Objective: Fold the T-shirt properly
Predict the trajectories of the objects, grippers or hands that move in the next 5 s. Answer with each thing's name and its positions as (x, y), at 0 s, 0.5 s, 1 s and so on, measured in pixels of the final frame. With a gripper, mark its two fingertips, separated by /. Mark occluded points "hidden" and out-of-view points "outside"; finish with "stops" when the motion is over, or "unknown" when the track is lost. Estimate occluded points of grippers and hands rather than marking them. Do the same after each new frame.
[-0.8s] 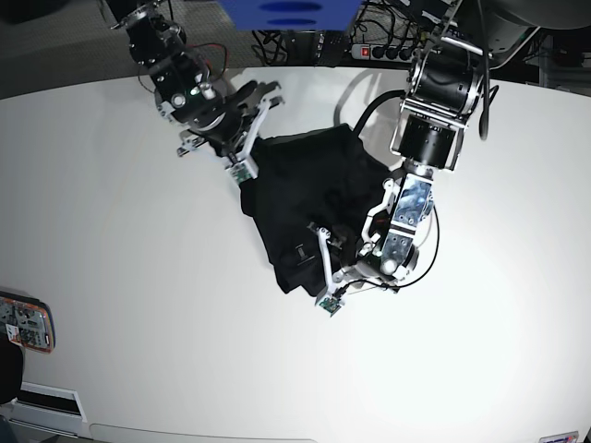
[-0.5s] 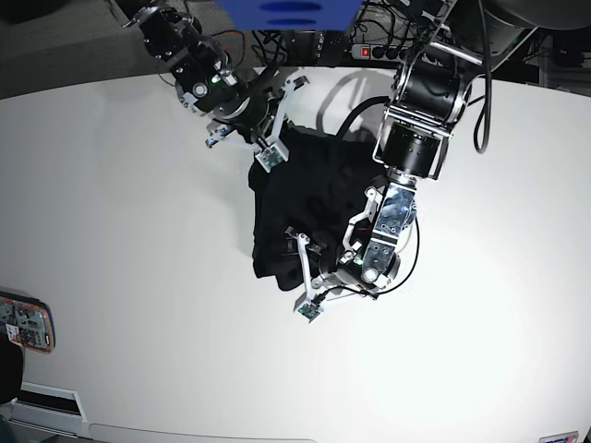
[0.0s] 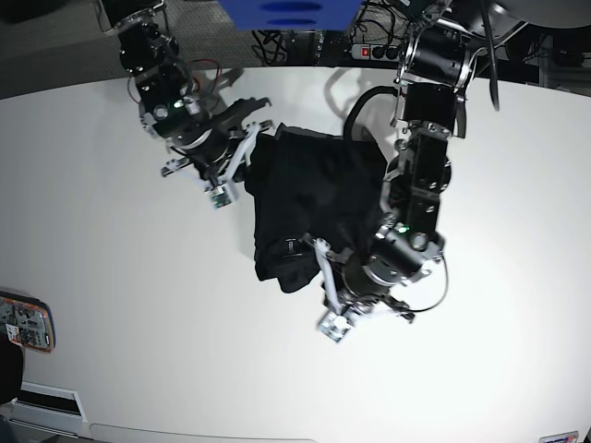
robot's left gripper: (317, 310)/(317, 309) (395, 279)/(395, 279) (397, 199)/(396, 199) (411, 150)/(411, 150) (428, 126)/(427, 126) (417, 68)/(417, 67) (361, 9)/(360, 9) outside (366, 9)/(366, 9) (367, 22)/(367, 21) (364, 30)/(364, 30)
robot's right gripper: (230, 168)/(230, 168) (184, 216)/(184, 216) (157, 198)/(156, 198) (140, 147)/(140, 147) (113, 83)/(113, 83) (143, 46)/(143, 46) (142, 33)/(142, 33) (148, 33)/(147, 34) (182, 38)/(181, 38) (182, 40)/(182, 40) (185, 76)/(185, 76)

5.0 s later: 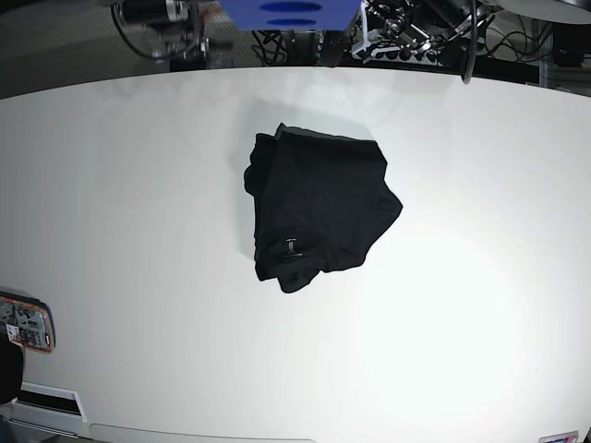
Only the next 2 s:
robot's left gripper: (364, 30)/(364, 30) (346, 35)/(346, 35) (355, 37)/(354, 36) (348, 32)/(348, 32) (349, 34)/(348, 34)

